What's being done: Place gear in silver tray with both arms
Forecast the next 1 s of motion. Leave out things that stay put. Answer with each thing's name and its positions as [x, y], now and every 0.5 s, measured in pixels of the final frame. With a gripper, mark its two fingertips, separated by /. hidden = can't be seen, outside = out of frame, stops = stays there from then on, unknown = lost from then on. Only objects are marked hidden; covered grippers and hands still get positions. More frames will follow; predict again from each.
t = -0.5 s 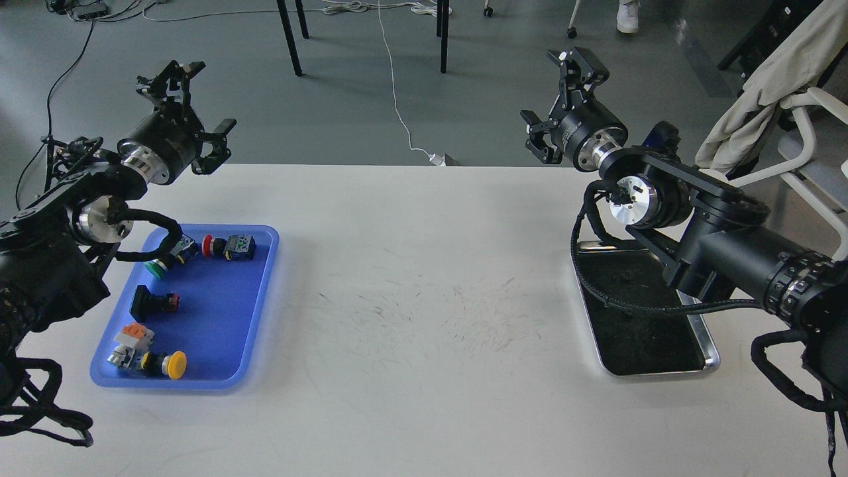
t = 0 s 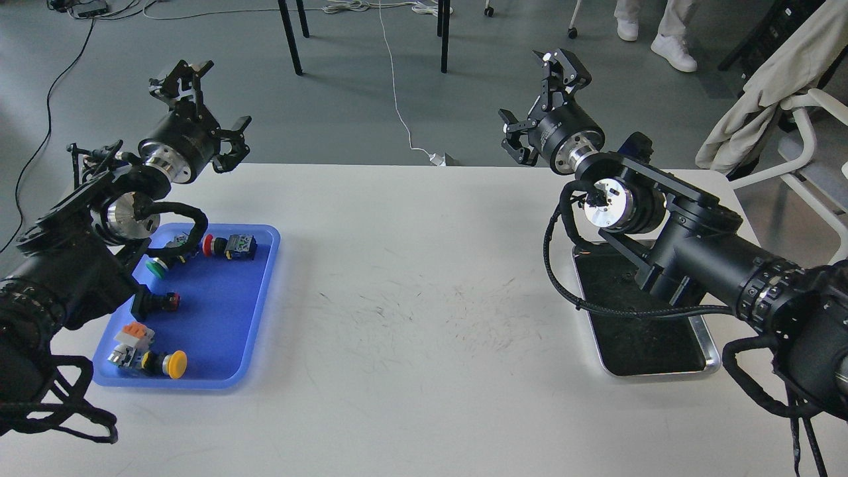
robot's left gripper: [213, 69]/[250, 118] [258, 97]/[283, 149] [233, 91]/[262, 142]
robot's right gripper: [538, 55]/[508, 108] [604, 57]/[571, 113] [640, 57]/[599, 111]

